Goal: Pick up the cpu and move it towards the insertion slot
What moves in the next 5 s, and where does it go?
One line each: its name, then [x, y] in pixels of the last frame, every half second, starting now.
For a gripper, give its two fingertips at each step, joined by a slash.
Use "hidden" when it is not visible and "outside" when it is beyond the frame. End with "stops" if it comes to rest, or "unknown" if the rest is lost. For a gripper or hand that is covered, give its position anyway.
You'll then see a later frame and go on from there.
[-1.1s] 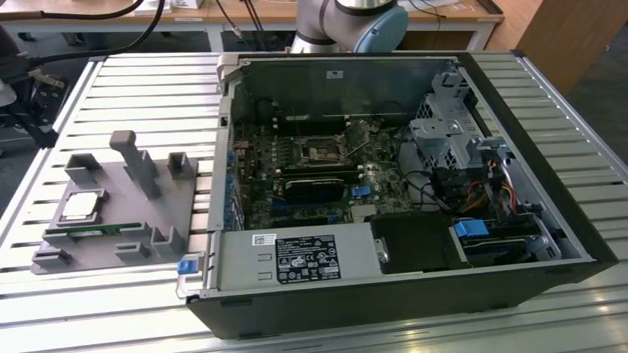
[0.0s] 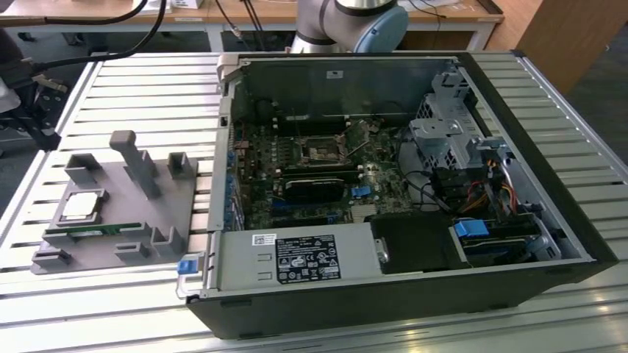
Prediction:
gripper: [52, 144]/[51, 144] [52, 146]/[52, 146] [53, 147]/[52, 147] [53, 150]/[52, 150] [53, 152]/[52, 152] [53, 155]/[53, 155] [56, 159]/[55, 159] [57, 163]/[56, 163] [57, 165]/[57, 165] [61, 167]/[55, 167] [70, 167]/[45, 169]

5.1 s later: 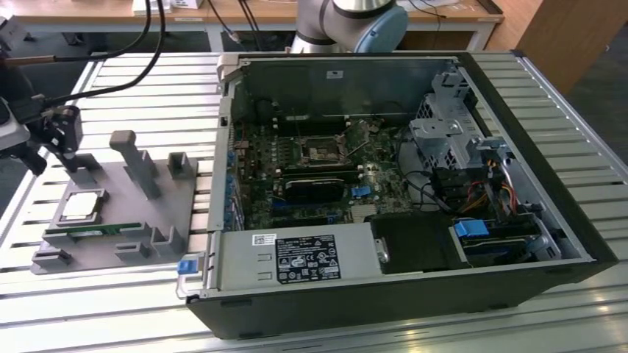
gripper: [70, 167]/[45, 169] [78, 168]/[37, 171] [82, 172]/[36, 174] [83, 175]/[38, 178] [83, 177]/[38, 179] [83, 179]/[39, 181] [85, 181]/[41, 183] [87, 184]/[44, 187] [90, 188]/[47, 190] [92, 190]/[50, 193] [95, 193]/[53, 196]

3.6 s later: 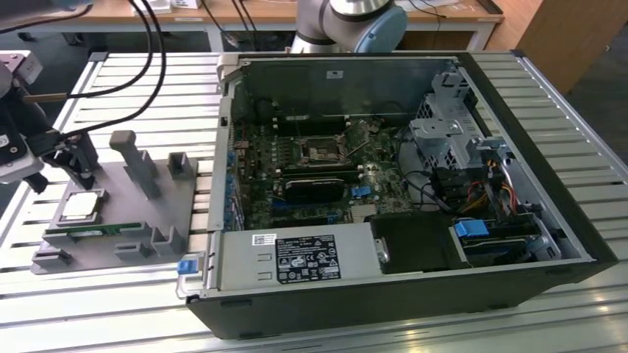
gripper: [88, 185]/[44, 187] [90, 188]/[48, 191] [93, 191]/[51, 194] [95, 194]/[53, 196] [94, 195]/[53, 198] [96, 198]/[55, 200] [97, 200]/[57, 202] [98, 201]/[58, 204] stops

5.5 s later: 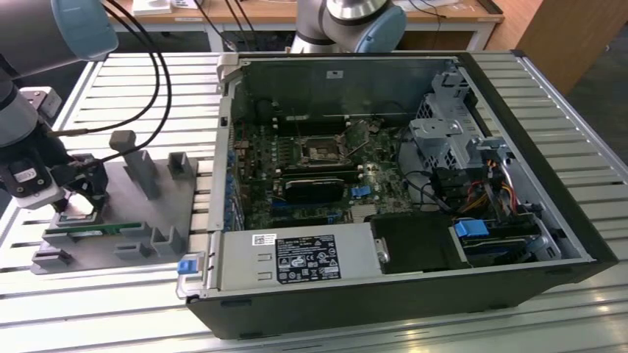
silver square CPU: [80, 205] [80, 205] [80, 205] [79, 203] [77, 202] [76, 200] [73, 198] [71, 196] [69, 194] [66, 192] [64, 191]
gripper: [98, 205]/[64, 207] [98, 205]/[64, 207] [96, 206]/[67, 208] [95, 205]/[66, 207] [94, 203]/[64, 205] [92, 201]/[62, 203] [91, 200]/[60, 202] [89, 197]/[58, 199] [87, 195]/[56, 198] [86, 194]/[54, 196] [84, 192]/[53, 194]

